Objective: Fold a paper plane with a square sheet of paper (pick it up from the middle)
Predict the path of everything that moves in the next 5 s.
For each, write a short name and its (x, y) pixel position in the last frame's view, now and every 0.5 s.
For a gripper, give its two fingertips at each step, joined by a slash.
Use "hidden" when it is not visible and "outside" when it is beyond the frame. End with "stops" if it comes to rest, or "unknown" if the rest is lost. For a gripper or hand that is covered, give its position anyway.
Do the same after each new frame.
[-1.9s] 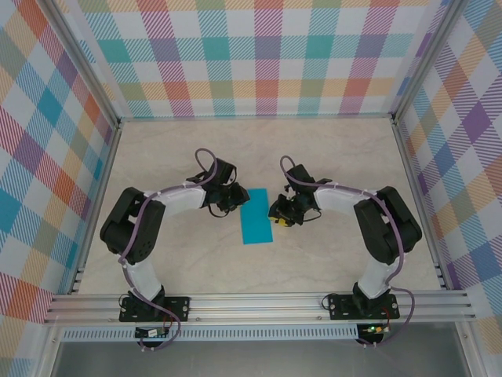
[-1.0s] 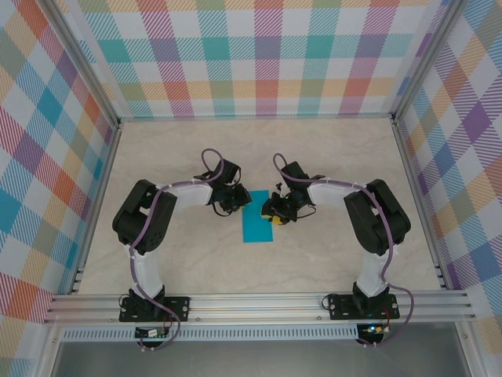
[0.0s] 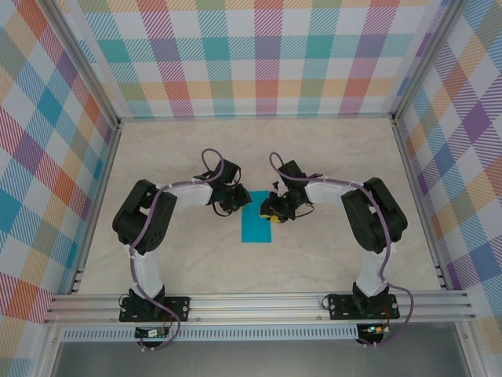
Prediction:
robot's right gripper: (261, 216)/(267, 219) (264, 215)/(272, 218) (266, 216)/(275, 219) (264, 216)/(271, 219) (257, 216)/(265, 219) (267, 232)/(275, 235) (265, 237)/(272, 240) (257, 223)/(268, 228) (253, 209)/(266, 216) (258, 216)/(268, 223) (261, 217)/(267, 220)

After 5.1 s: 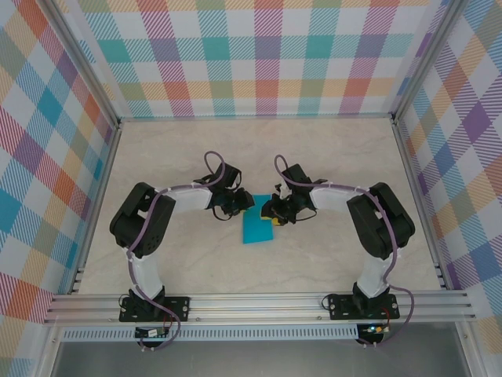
robot's left gripper: (248, 208)/(252, 206) (250, 218)/(253, 216) (249, 227)/(252, 226) (241, 223)/(249, 222) (248, 238)/(258, 244) (249, 241)/(264, 255) (252, 242)/(260, 250) (254, 244)/(254, 244) (250, 242)/(263, 255) (253, 243)/(255, 244) (256, 239)/(256, 239)

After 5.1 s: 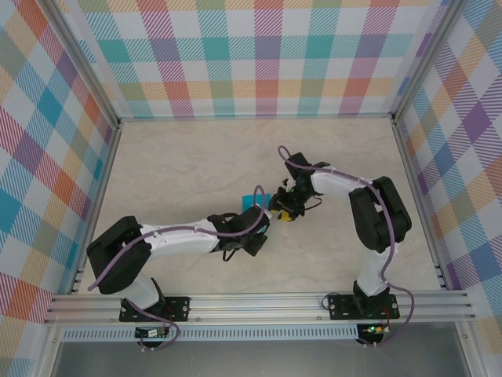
robot's left gripper: (256, 238)/(256, 238) (257, 231)/(257, 231) (255, 231)/(255, 231) (253, 229)/(253, 229) stops
robot's right gripper: (270, 213)/(279, 218) (271, 209)/(278, 212) (269, 207)/(274, 210) (264, 205)/(266, 206) (265, 205)/(268, 206) (265, 205)/(268, 206) (265, 206)/(268, 207) (265, 206)/(268, 207) (273, 198)/(274, 198) (253, 235)/(253, 235) (249, 238)/(249, 238)

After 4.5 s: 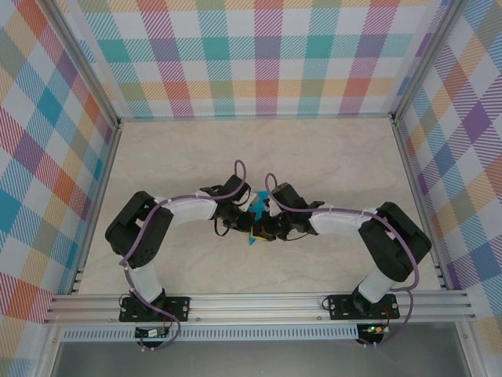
robot's right gripper: (253, 235)/(253, 235) (249, 238)/(249, 238) (251, 241)/(251, 241) (252, 242)/(252, 242) (258, 230)/(258, 230) (258, 231)/(258, 231) (261, 232)/(261, 232) (265, 218)/(265, 218) (267, 221)/(267, 221) (270, 211)/(270, 211) (272, 215)/(272, 215)

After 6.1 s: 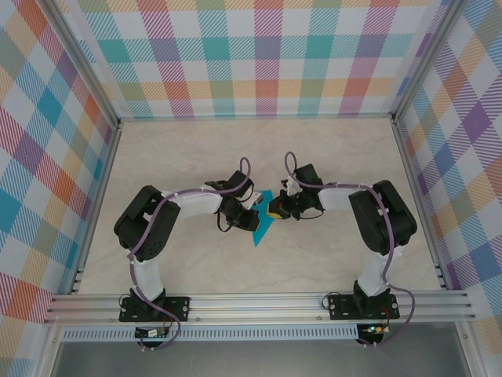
robot's left gripper: (254, 228)/(256, 229) (245, 222)/(254, 224) (257, 219)/(259, 218) (261, 233)/(261, 233) (248, 244)/(250, 243) (263, 226)/(265, 225) (257, 241)/(260, 240) (246, 243)/(249, 242) (256, 234)/(257, 234) stops

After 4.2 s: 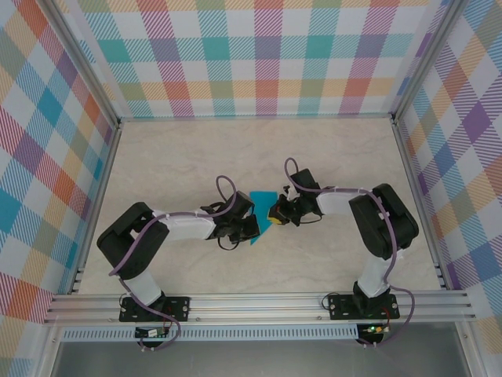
robot's left gripper: (256, 234)/(256, 234) (255, 234)/(255, 234) (255, 234)/(255, 234) (247, 238)/(249, 238) (244, 225)/(246, 225) (242, 227)/(244, 227) (242, 228)/(244, 227) (239, 226)/(245, 225) (228, 224)/(241, 221) (237, 234)/(252, 234) (242, 231)/(260, 234)
robot's right gripper: (268, 218)/(268, 218) (264, 228)/(264, 228) (277, 215)/(277, 215) (278, 208)/(283, 212) (269, 214)/(276, 220) (267, 217)/(274, 222) (261, 208)/(267, 213) (259, 207)/(265, 212) (259, 207)/(265, 211) (260, 203)/(263, 206) (260, 204)/(262, 206)

